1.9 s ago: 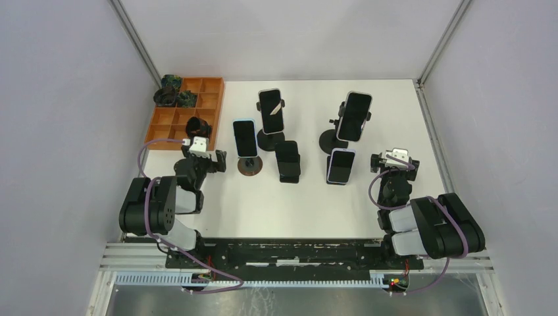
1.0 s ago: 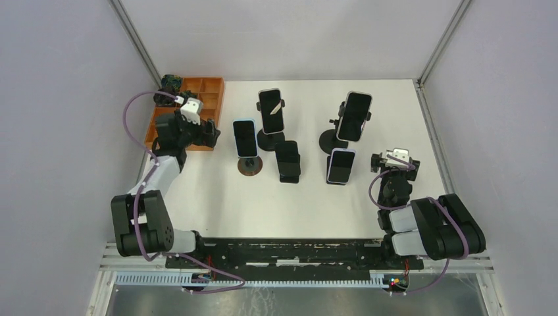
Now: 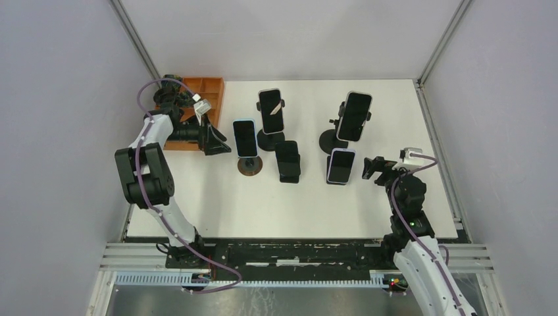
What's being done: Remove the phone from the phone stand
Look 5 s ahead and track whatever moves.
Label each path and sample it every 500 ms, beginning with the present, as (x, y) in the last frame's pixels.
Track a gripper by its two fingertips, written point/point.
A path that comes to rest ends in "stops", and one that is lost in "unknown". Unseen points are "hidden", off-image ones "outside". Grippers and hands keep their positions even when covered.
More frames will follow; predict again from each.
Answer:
phone in light blue case: (245, 138) (245, 138) (245, 138) (245, 138) (245, 137) (239, 143) (240, 150) (248, 160) (252, 166) (266, 152) (259, 153)
grey stand with round wooden base: (248, 154) (248, 154) (248, 154) (248, 154) (247, 154) (242, 159) (242, 167) (248, 177) (251, 186) (260, 173) (251, 175)
robot's left gripper: (227, 140)/(231, 150) (233, 142)/(239, 151) (229, 133)/(236, 142) (237, 137)/(243, 144) (244, 142)/(245, 145) (240, 154)/(240, 156) (239, 160)/(239, 162) (246, 170)/(246, 173) (247, 161)/(247, 180) (231, 146)/(234, 166) (240, 155)/(240, 176)
robot's right gripper: (366, 158)/(390, 161) (351, 154)/(374, 150) (322, 156)/(342, 145) (281, 161)/(300, 147) (273, 162)/(291, 147) (269, 164)/(284, 149) (255, 166)/(265, 153) (251, 166)/(252, 163) (254, 171)/(254, 170) (266, 159)/(266, 158) (258, 159)/(258, 158)

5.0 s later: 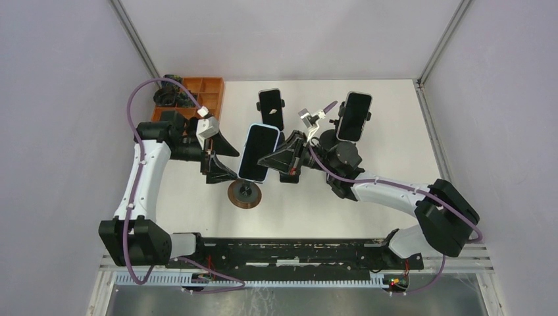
phone in light blue case: (259, 153) (255, 148) (255, 141) (256, 141) (266, 146) (274, 152) (254, 198) (238, 204) stops
grey stand with round wooden base: (251, 175) (245, 171) (243, 166) (242, 165) (242, 165) (233, 154) (222, 135) (220, 135) (219, 137) (219, 138) (222, 141)
robot's left gripper: (240, 155)/(240, 177) (246, 161)/(244, 182) (247, 168)/(247, 172) (246, 171)/(246, 171) (246, 172)/(246, 172) (237, 162)/(237, 162) (225, 140)/(225, 140) stops
robot's right gripper: (258, 160)/(258, 158) (254, 155)/(253, 153) (253, 150)/(253, 148) (252, 145)/(252, 143) (262, 134)/(262, 132) (269, 137)/(269, 136) (243, 185)/(244, 184) (219, 195)/(221, 195) (221, 198)/(231, 196) (224, 183)/(242, 174) (239, 153)/(252, 140)

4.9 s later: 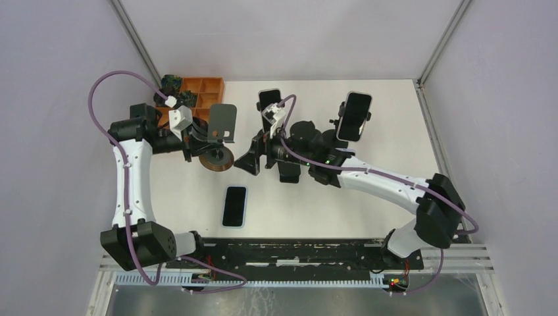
grey stand with round wooden base: (219, 138) (229, 150) (246, 161) (250, 173) (247, 173) (240, 156) (237, 143) stops
robot's left gripper: (224, 143)/(224, 143) (237, 158)/(237, 158) (239, 150)/(239, 176) (240, 149)/(240, 169) (242, 161)/(242, 161) (237, 146)/(237, 146) (238, 132)/(238, 132) (234, 125)/(235, 142) (223, 112)/(228, 131) (207, 110)/(221, 120) (204, 127)/(218, 138)
robot's right gripper: (235, 162)/(250, 149) (240, 141)/(248, 130) (246, 142)/(246, 142) (247, 159)/(247, 159) (246, 164)/(252, 153) (273, 170)/(288, 154) (284, 174)/(302, 161) (286, 172)/(307, 163) (285, 166)/(306, 158) (281, 163)/(298, 156) (282, 162)/(287, 160)

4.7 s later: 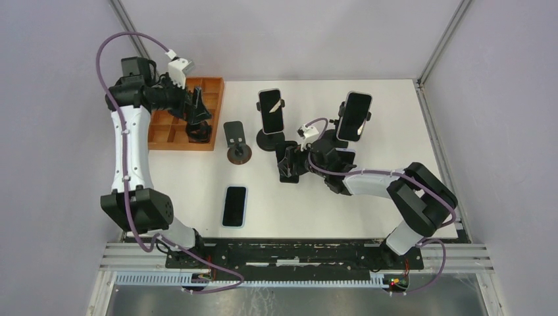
black phone: (288, 158) (277, 163) (266, 167) (256, 172) (249, 175) (245, 174) (245, 171) (252, 175) (260, 175) (276, 175) (273, 204)
black folding stand: (289, 168) (277, 175) (264, 182) (251, 189) (244, 192) (239, 193) (234, 189) (232, 189) (232, 189) (234, 185) (233, 180)
robot's left gripper: (194, 106)/(212, 115) (218, 148)/(228, 160) (237, 158)/(239, 180) (240, 164)/(239, 191) (242, 167)/(240, 192) (242, 175)/(241, 184) (240, 178)/(240, 179) (238, 178)/(238, 180) (239, 178)/(239, 180) (238, 172)/(238, 174) (238, 165)/(238, 167)
robot's right gripper: (279, 164)/(294, 158) (283, 161)/(284, 160) (277, 177)/(278, 176) (252, 183)/(252, 181) (245, 186)/(245, 184) (241, 186)/(240, 184) (238, 185)/(236, 180) (248, 175)/(249, 169) (255, 169)/(256, 167) (272, 170)/(273, 168) (270, 211)/(271, 211)

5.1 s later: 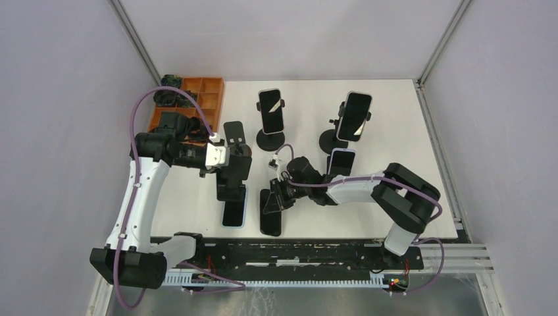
black folding stand: (233, 179) (233, 179) (233, 179) (233, 180) (237, 183) (245, 188) (271, 181) (285, 170) (286, 163) (289, 163) (291, 165)
robot's left gripper: (238, 165)/(238, 167) (238, 165)/(238, 167) (238, 165)/(238, 167) (239, 165)/(238, 167) (240, 170)/(240, 172) (239, 165)/(236, 185) (235, 160)/(232, 188) (235, 156)/(234, 184) stops
robot's right gripper: (265, 211)/(266, 210) (253, 205)/(266, 200) (260, 187)/(279, 178) (261, 181)/(272, 167) (244, 183)/(247, 173) (242, 179)/(242, 179) (280, 167)/(280, 167) (281, 160)/(281, 160) (283, 156)/(283, 156) (284, 157)/(297, 145) (306, 164)/(324, 150)

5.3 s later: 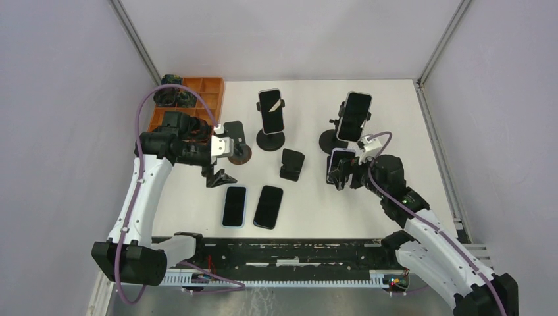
phone in lavender case: (341, 166) (340, 165) (338, 164) (337, 164) (337, 163) (335, 162) (320, 174) (297, 179) (276, 179) (261, 177) (260, 175)
black folding stand: (337, 171) (337, 171) (335, 170) (334, 170) (333, 170) (329, 169) (313, 182) (287, 187) (263, 189) (250, 188) (247, 187)
robot's left gripper: (237, 153)/(237, 180) (236, 152)/(238, 178) (233, 150)/(237, 175) (232, 149)/(237, 174) (234, 159)/(237, 184) (235, 165)/(235, 191) (242, 158)/(242, 186) (250, 163)/(247, 191) (257, 162)/(253, 186) (256, 171)/(255, 179) (253, 173)/(253, 175)
robot's right gripper: (329, 173)/(351, 166) (334, 171)/(355, 168) (330, 165)/(347, 162) (333, 174)/(342, 173) (332, 168)/(340, 166) (335, 164)/(336, 163) (317, 185)/(318, 184) (298, 193)/(298, 191) (272, 188)/(272, 186) (258, 186)/(258, 183) (257, 183)/(256, 180)

